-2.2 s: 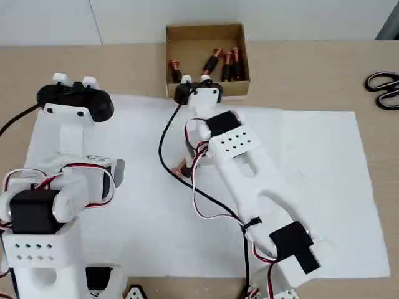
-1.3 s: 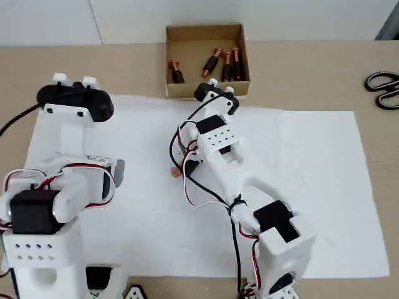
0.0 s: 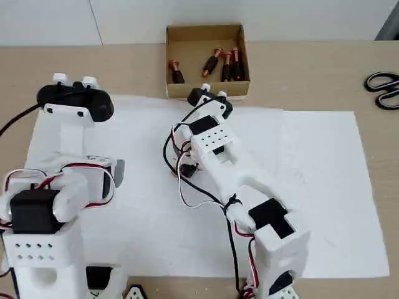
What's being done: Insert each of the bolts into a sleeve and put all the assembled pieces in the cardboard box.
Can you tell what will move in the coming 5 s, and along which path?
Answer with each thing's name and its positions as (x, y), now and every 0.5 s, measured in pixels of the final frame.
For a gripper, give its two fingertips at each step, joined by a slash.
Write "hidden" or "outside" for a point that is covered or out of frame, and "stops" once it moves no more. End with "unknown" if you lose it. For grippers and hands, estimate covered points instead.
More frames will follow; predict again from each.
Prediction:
copper bolt: (186, 160) (190, 162) (194, 164) stops
black sleeve: (190, 167) (208, 163) (226, 160) (238, 159) (241, 160) (241, 161) (241, 163) (241, 165) (240, 167) stops
left gripper: (90, 159)/(122, 161) (90, 159)/(122, 161) (90, 159)/(122, 161) (90, 159)/(122, 161) (90, 159)/(122, 161) (90, 159)/(122, 161) (90, 159)/(122, 161) (90, 159)/(122, 161) (76, 139)/(111, 138) (52, 106)/(92, 101) (9, 136)/(55, 126)
right gripper: (186, 161)/(197, 168) (204, 158)/(214, 162) (221, 156)/(232, 156) (233, 155)/(243, 153) (235, 158)/(246, 155) (235, 159)/(246, 156) (235, 161)/(246, 158) (235, 163)/(246, 160) (234, 165)/(245, 162) stops

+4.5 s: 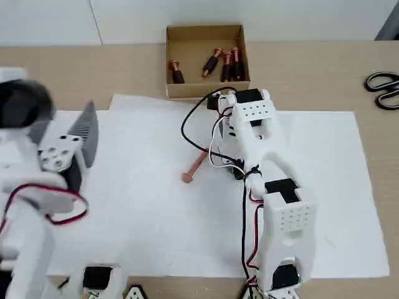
copper bolt: (196, 166) (196, 166) (196, 166) (196, 166) (196, 166) (196, 166) (196, 166) (197, 165) (199, 164) (191, 154) (170, 130)
black sleeve: (238, 169) (238, 169) (243, 151) (264, 137) (282, 132) (297, 130) stops
left gripper: (52, 106)/(92, 101) (9, 136)/(55, 126) (59, 123)/(98, 118) (134, 111)/(164, 111) (166, 130)/(188, 135) (185, 154)/(201, 165) (187, 162)/(202, 174) (190, 164)/(202, 174) (193, 167)/(202, 175) (184, 156)/(189, 163) (157, 127)/(156, 133)
right gripper: (232, 168)/(243, 164) (232, 168)/(243, 164) (236, 149)/(249, 147) (257, 134)/(271, 134) (275, 129)/(289, 129) (291, 125)/(305, 127) stops

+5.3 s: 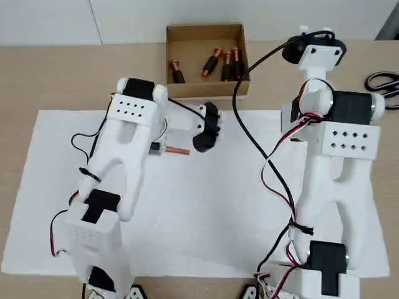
copper bolt: (167, 149) (165, 159) (165, 166) (166, 168) (166, 168) (166, 168) (166, 170) (166, 171) (157, 178) stops
black sleeve: (297, 130) (297, 130) (293, 130) (288, 130) hidden hidden hidden hidden hidden hidden hidden
left gripper: (156, 145)/(155, 151) (154, 155)/(153, 161) (148, 137)/(151, 144) (139, 113)/(151, 117) (137, 143)/(160, 135) (140, 178)/(179, 158) (146, 189)/(176, 167) (148, 185)/(175, 165) (148, 183)/(156, 176) (143, 177)/(151, 172) (138, 172)/(145, 168)
right gripper: (291, 125)/(305, 127) (291, 125)/(305, 127) (287, 126)/(301, 127) (281, 126)/(296, 126) stops

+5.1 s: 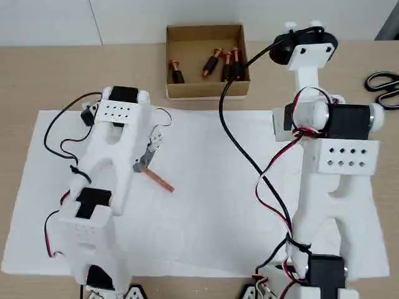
copper bolt: (156, 178) (156, 178) (156, 178) (156, 178) (154, 178) (154, 179) (158, 181) (159, 175) (149, 159) (146, 162) (146, 168)
left gripper: (137, 171)/(143, 168) (139, 177)/(153, 169) (137, 176)/(163, 161) (139, 182)/(162, 167) (140, 182)/(157, 172) (145, 181)/(153, 176) (151, 181)/(158, 178) (153, 173)/(160, 171) (146, 156)/(154, 159) (143, 156)/(154, 161) (142, 159)/(157, 165)

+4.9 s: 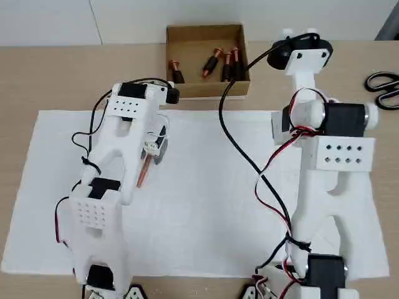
copper bolt: (146, 168) (146, 168) (145, 164) (143, 140) (148, 131) (154, 126) (161, 121) (174, 106) (157, 100) (192, 130) (190, 140)
black sleeve: hidden hidden hidden hidden hidden hidden (224, 162) (213, 172) (211, 174) (207, 177) (205, 179)
left gripper: (142, 159)/(156, 164) (143, 160)/(157, 166) (143, 158)/(152, 160) (142, 131)/(151, 133) (146, 122)/(156, 124) (151, 119)/(161, 120) (156, 115)/(167, 116) (169, 100)/(183, 101) (151, 93)/(171, 91) (186, 125)/(201, 125) (184, 134)/(200, 135)
right gripper: (281, 128)/(295, 128) (281, 128)/(295, 128) (281, 128)/(295, 128) (281, 128)/(295, 128) (264, 137)/(278, 136) (242, 148)/(257, 145) (220, 159)/(236, 155) (204, 171)/(220, 167) (202, 173)/(219, 169) (198, 177)/(214, 173) (197, 181)/(213, 175)

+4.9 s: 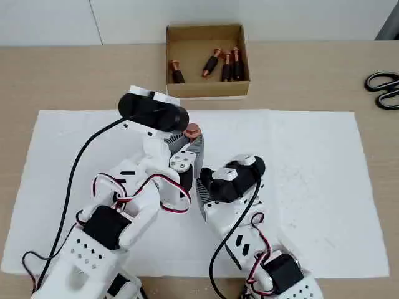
copper bolt: (190, 140) (190, 140) (191, 146) (191, 152) (191, 159) (191, 167) (191, 176) (196, 181) (205, 177) (232, 125) (257, 74)
black sleeve: (206, 178) (201, 184) (201, 184) (201, 184) (200, 185) (199, 185) (197, 186) (199, 186) (206, 180) hidden hidden
left gripper: (184, 134)/(200, 135) (183, 134)/(200, 135) (184, 140)/(201, 142) (185, 146)/(201, 148) (185, 154)/(201, 156) (184, 162)/(200, 165) (183, 171)/(198, 174) (183, 171)/(204, 178) (142, 149)/(174, 152) (136, 150)/(167, 151) (140, 155)/(169, 157)
right gripper: (198, 179)/(214, 174) (193, 189)/(208, 179) (193, 189)/(208, 179) (193, 189)/(208, 179) (192, 189)/(207, 180) (191, 189)/(206, 180) (190, 190)/(204, 181) (192, 189)/(207, 180) (198, 180)/(213, 175) (223, 127)/(240, 122) (248, 77)/(266, 72)

